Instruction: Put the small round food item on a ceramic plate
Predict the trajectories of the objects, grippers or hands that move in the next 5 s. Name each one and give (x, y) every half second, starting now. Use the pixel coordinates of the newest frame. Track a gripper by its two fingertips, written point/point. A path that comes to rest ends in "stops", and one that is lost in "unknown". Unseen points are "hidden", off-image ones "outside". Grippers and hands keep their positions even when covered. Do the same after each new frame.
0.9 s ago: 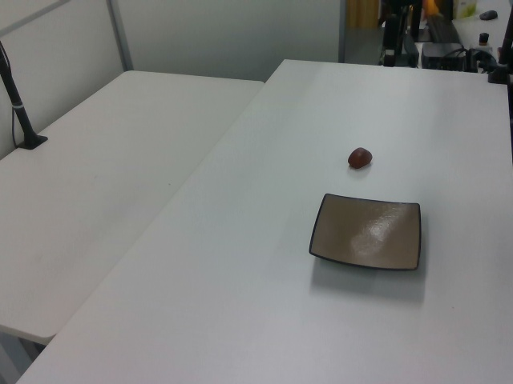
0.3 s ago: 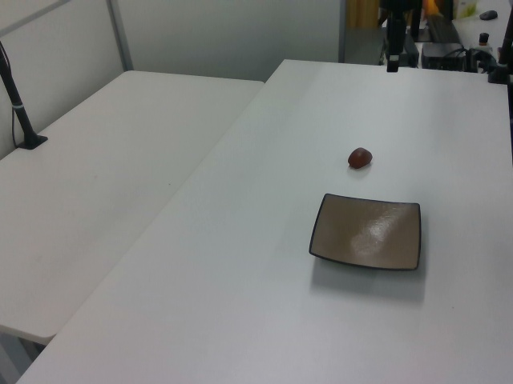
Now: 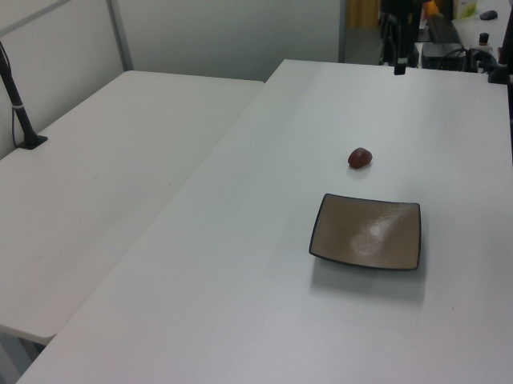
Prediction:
small round reddish-brown food item: (360, 158) (360, 158) (360, 158) (360, 158) (360, 158) (360, 158) (361, 158) (363, 155) (378, 118) (402, 80) (408, 86)
gripper: (388, 63)/(399, 76) (375, 68)/(394, 80) (360, 89)/(377, 102) (355, 115)/(370, 129) (354, 133)/(370, 148) (351, 149)/(367, 164) (356, 157)/(365, 166) (360, 159)/(363, 162) (373, 121)/(378, 124) (398, 81)/(403, 84) (405, 88)/(408, 91)

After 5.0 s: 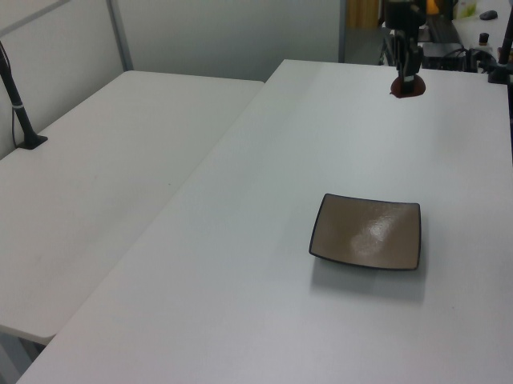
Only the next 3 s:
small round reddish-brown food item: (408, 86) (390, 136) (377, 188) (367, 221) (362, 232) stops
gripper: (405, 89)/(408, 92) (388, 133)/(388, 138) (376, 191)/(375, 197) (363, 224)/(363, 230) (361, 230)/(360, 242) (355, 212)/(353, 235) (367, 136)/(362, 156)

